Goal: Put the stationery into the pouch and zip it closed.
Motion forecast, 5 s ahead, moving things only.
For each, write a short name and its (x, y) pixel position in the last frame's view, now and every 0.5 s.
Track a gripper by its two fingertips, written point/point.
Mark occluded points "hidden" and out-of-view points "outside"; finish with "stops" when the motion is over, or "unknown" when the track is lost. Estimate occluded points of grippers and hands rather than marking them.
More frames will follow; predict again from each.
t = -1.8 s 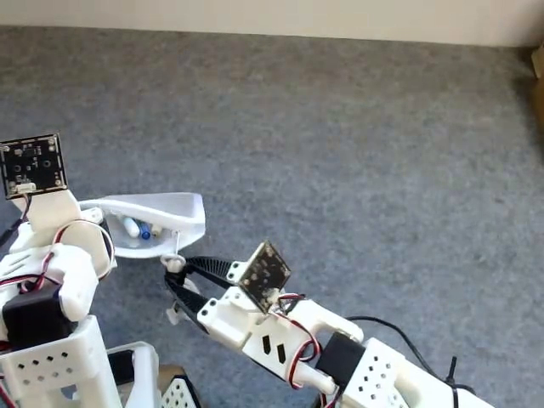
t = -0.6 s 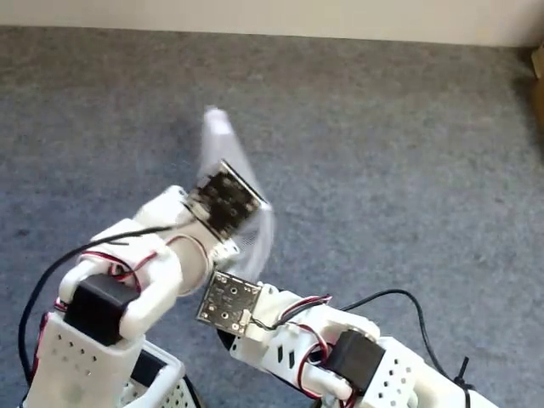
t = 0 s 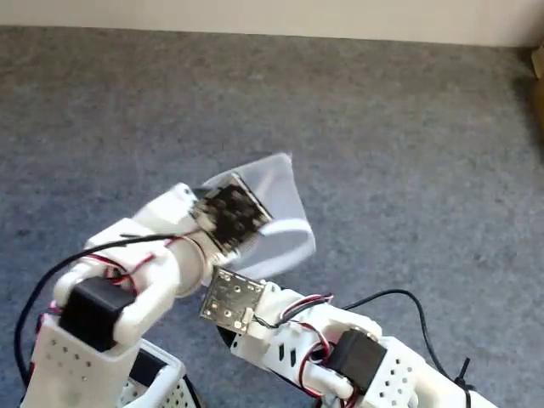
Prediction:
translucent mesh zipper pouch: (253, 218) (241, 194) (252, 218) (256, 214) (260, 210) (262, 206) (264, 201) (265, 196) (266, 190) stops
left gripper: (219, 190)/(240, 214) (174, 177)/(226, 209) (180, 212)/(228, 252) (191, 222)/(223, 249) (201, 231)/(219, 246) (207, 234)/(215, 241) (207, 227)/(214, 232) (206, 221)/(213, 226) stops
right gripper: (218, 319)/(228, 309) (225, 304)/(235, 295) (227, 302)/(236, 292) (230, 293)/(240, 283) (233, 284)/(244, 274) (237, 275)/(248, 265) (241, 265)/(251, 257) (248, 252)/(258, 245) (267, 223)/(279, 218) (298, 214)/(306, 211) (255, 244)/(272, 232)

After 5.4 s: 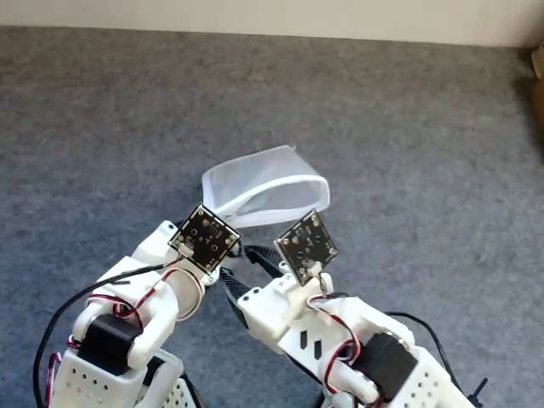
translucent mesh zipper pouch: (264, 189) (264, 188) (264, 186) (265, 183) (271, 177) (279, 173) (281, 178) (278, 178) (274, 176) (270, 176) (265, 177)
left gripper: (204, 221)/(211, 225) (202, 220)/(209, 224) (203, 220)/(210, 224) (204, 221)/(211, 225) (200, 221)/(209, 226) (196, 216)/(214, 227) (200, 203)/(237, 226) (220, 200)/(253, 223) (245, 200)/(267, 220) (255, 201)/(269, 216) (245, 206)/(253, 212)
right gripper: (221, 269)/(246, 248) (220, 259)/(240, 236) (233, 242)/(249, 226) (250, 227)/(261, 220) (270, 215)/(282, 209) (285, 209)/(296, 205) (286, 215)/(298, 212) (282, 219)/(294, 215) (276, 222)/(288, 217) (272, 223)/(285, 217) (273, 218)/(287, 213)

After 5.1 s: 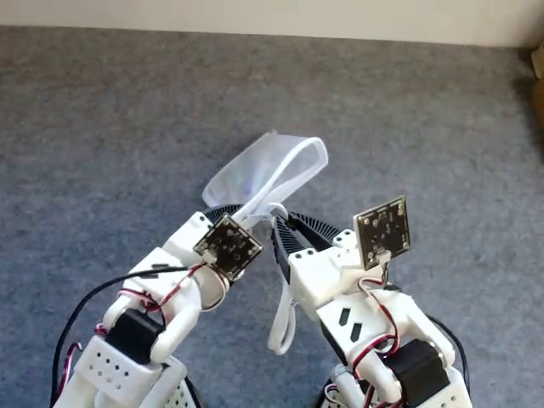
left gripper: (243, 207)/(250, 212) (239, 206)/(246, 211) (235, 206)/(242, 211) (235, 206)/(242, 211) (235, 205)/(242, 211) (233, 204)/(241, 209) (231, 202)/(239, 207) (236, 204)/(243, 209) (240, 207)/(247, 211) (245, 208)/(251, 212) (247, 207)/(254, 211)
right gripper: (274, 218)/(287, 212) (285, 211)/(299, 205) (284, 216)/(302, 206) (253, 247)/(279, 226) (248, 251)/(273, 225) (243, 248)/(267, 217) (246, 235)/(259, 224) (262, 226)/(278, 213) (278, 217)/(298, 202) (296, 207)/(316, 189) (321, 191)/(340, 174)

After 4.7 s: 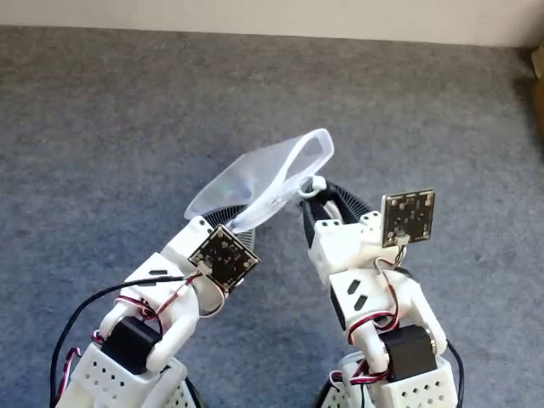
translucent mesh zipper pouch: (262, 180) (264, 182) (268, 185) (280, 188) (277, 194) (270, 189) (264, 183) (267, 206) (252, 228) (243, 240) (248, 253)
left gripper: (246, 207)/(252, 211) (247, 207)/(255, 212) (251, 208)/(258, 212) (253, 209)/(262, 213) (242, 215)/(254, 222) (230, 216)/(245, 221) (216, 210)/(235, 217) (202, 222)/(233, 238) (162, 238)/(202, 265) (136, 249)/(174, 268) (131, 251)/(167, 268)
right gripper: (303, 200)/(324, 182) (332, 184)/(351, 168) (363, 177)/(380, 163) (397, 169)/(417, 161) (394, 167)/(415, 159) (367, 165)/(388, 158) (360, 173)/(394, 172) (342, 208)/(378, 210) (335, 249)/(374, 245) (333, 274)/(355, 267) (335, 278)/(355, 272)

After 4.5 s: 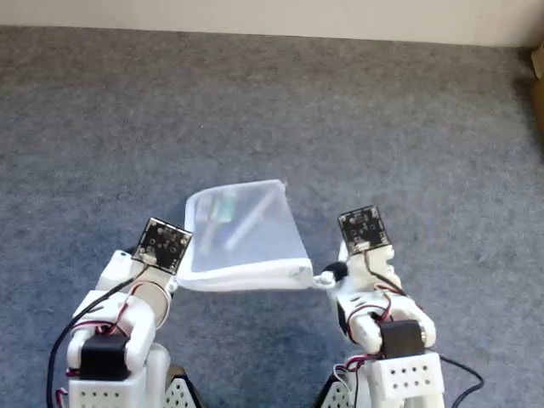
translucent mesh zipper pouch: (243, 240) (248, 253) (252, 267) (254, 272) stops
left gripper: (136, 249)/(174, 268) (131, 251)/(167, 268) (126, 253)/(159, 268) (124, 253)/(156, 269) (121, 256)/(154, 270) (120, 258)/(153, 270) (120, 258)/(153, 270) (125, 259)/(156, 273) (154, 277)/(172, 288) (146, 280)/(160, 288) (141, 282)/(153, 288)
right gripper: (333, 274)/(355, 267) (335, 278)/(355, 272) (337, 281)/(355, 277) (337, 283)/(355, 279) (340, 282)/(357, 279) (343, 291)/(359, 288) (349, 292)/(365, 290) (349, 287)/(365, 286) stops

